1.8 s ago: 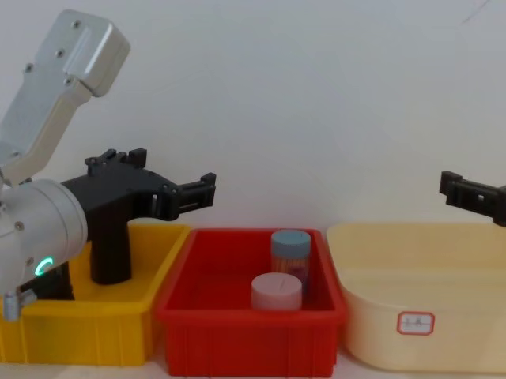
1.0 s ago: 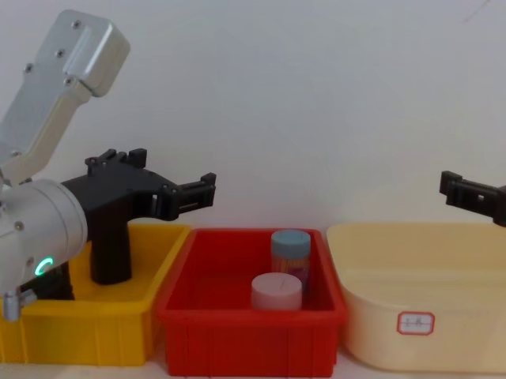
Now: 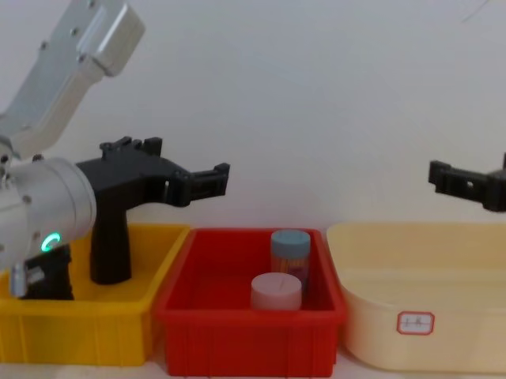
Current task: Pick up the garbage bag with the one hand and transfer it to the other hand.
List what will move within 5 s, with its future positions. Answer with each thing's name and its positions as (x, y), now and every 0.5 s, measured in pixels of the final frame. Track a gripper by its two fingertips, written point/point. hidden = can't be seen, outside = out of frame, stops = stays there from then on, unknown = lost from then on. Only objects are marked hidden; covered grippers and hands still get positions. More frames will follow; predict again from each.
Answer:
black garbage bag roll: (44, 275) (44, 275) (44, 275) (44, 275) (44, 275) (44, 275) (44, 275) (46, 274) (51, 273) (56, 272) (57, 272)
robot's left gripper: (163, 142)/(227, 170) (143, 116)/(203, 143) (21, 135)/(74, 160) outside outside outside/(16, 213) (15, 212)/(63, 221) (45, 226)/(93, 234) (64, 245)/(109, 254) (69, 251)/(114, 260) (70, 253)/(115, 262)
robot's right gripper: (429, 169)/(501, 159) (384, 109)/(460, 100) (342, 105)/(423, 96) (314, 118)/(393, 109) (297, 131)/(372, 120) (290, 145)/(360, 132) (285, 154)/(353, 141) (282, 166)/(349, 154) (274, 183)/(338, 174) (250, 217)/(312, 207) (233, 246)/(293, 234)

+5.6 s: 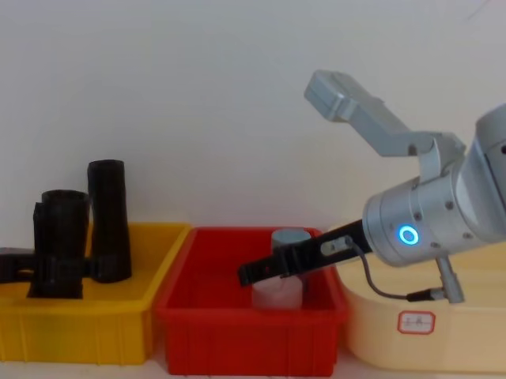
black garbage bag roll: (58, 272) (58, 272) (58, 272) (63, 273) (65, 273) (68, 270) (73, 214) (79, 114) (96, 82) (109, 62) (111, 58)
toothpick jar with pink lid: (277, 315) (277, 315) (277, 314) (278, 314) (278, 313) (279, 313) (284, 272) (317, 193) (398, 122) (463, 67) (489, 47)
robot's left gripper: (71, 253)/(115, 262) (71, 253)/(115, 262) (71, 253)/(115, 262) (76, 254)/(112, 261) (82, 255)/(105, 260) (85, 251)/(105, 256) (91, 197)/(111, 201) (94, 92)/(115, 93) (116, 45)/(134, 43) (122, 32)/(140, 28) (124, 27)/(142, 23)
robot's right gripper: (236, 275)/(294, 261) (238, 291)/(295, 275) (244, 293)/(289, 281) (248, 293)/(286, 283) (248, 294)/(286, 284) (248, 294)/(286, 284) (253, 249)/(293, 240) (286, 167)/(329, 159) (362, 93)/(411, 83) (444, 33)/(501, 19) (479, 8)/outside

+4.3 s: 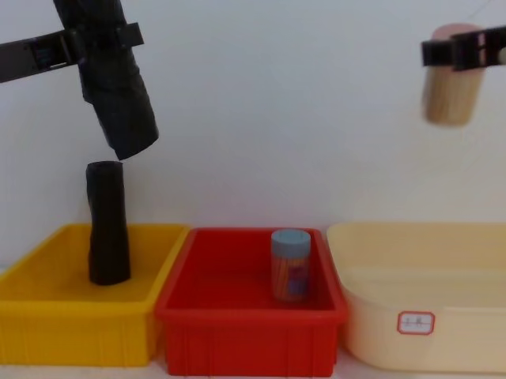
black garbage bag roll: (108, 63) (111, 59) (113, 55) (114, 55) (114, 54) (114, 54) (114, 54) (114, 54) (114, 54) (120, 53) (161, 46)
toothpick jar with pink lid: (454, 74) (480, 54) (504, 34) (504, 31) (504, 29) (504, 29) (504, 29) (504, 30) (504, 30) (504, 55) (503, 85)
robot's left gripper: (121, 35)/(139, 31) (123, 28)/(142, 24) (124, 27)/(142, 22) (124, 26)/(143, 21) (124, 26)/(142, 21) (124, 26)/(142, 21) (124, 26)/(142, 21) (124, 26)/(142, 21) (124, 26)/(142, 21) (125, 25)/(143, 21) (168, 15)/(184, 9)
robot's right gripper: (419, 51)/(473, 39) (472, 13)/outside (488, 3)/outside outside outside outside outside outside outside (481, 23)/outside (469, 64)/outside

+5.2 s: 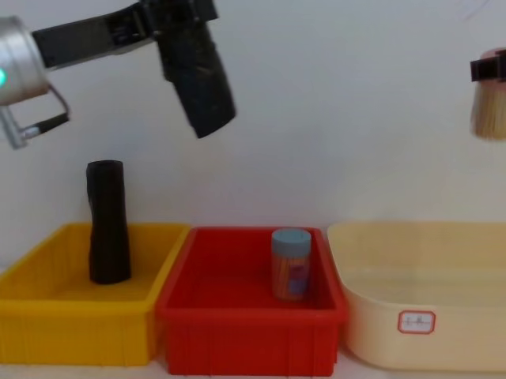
black garbage bag roll: (186, 42) (285, 49) (335, 62) (349, 67) (354, 69) (368, 70) (383, 71) stops
toothpick jar with pink lid: (501, 93) (504, 130) (504, 193) (503, 293) stops
robot's left gripper: (200, 13)/(215, 6) (300, 27)/(316, 18) (349, 42)/(367, 33) (360, 47)/(378, 38) (364, 47)/(382, 38) (384, 47)/(403, 38) (394, 47)/(414, 39) stops
robot's right gripper: (472, 69)/outside (480, 103)/outside (480, 146)/outside (475, 160)/outside (474, 158)/outside (452, 110)/outside (412, 107)/(484, 95) (383, 117)/(450, 100) (360, 115)/(424, 97) (345, 122)/(406, 103) (338, 129)/(398, 109)

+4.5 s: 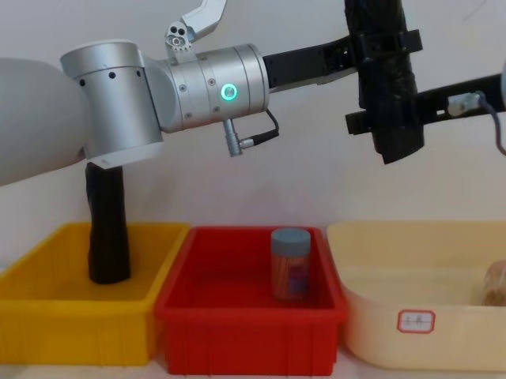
black garbage bag roll: (386, 72) (386, 72) (386, 72) (385, 72) (384, 71) (394, 67) (421, 58) (437, 65) (447, 83) (435, 148) (417, 225)
robot's left gripper: (398, 48)/(418, 39) (398, 48)/(418, 39) (398, 48)/(417, 39) (398, 48)/(417, 39) (398, 48)/(417, 39) (392, 51)/(427, 36) (385, 53)/(432, 33) stops
robot's right gripper: (345, 122)/(406, 103) (338, 129)/(398, 109) (336, 131)/(396, 113) (344, 129)/(386, 116) (348, 127)/(382, 117) (348, 128)/(382, 117) (374, 117)/(409, 107) (415, 124)/(450, 117) (415, 124)/(451, 119) (409, 117)/(472, 108) (410, 114)/(476, 106)

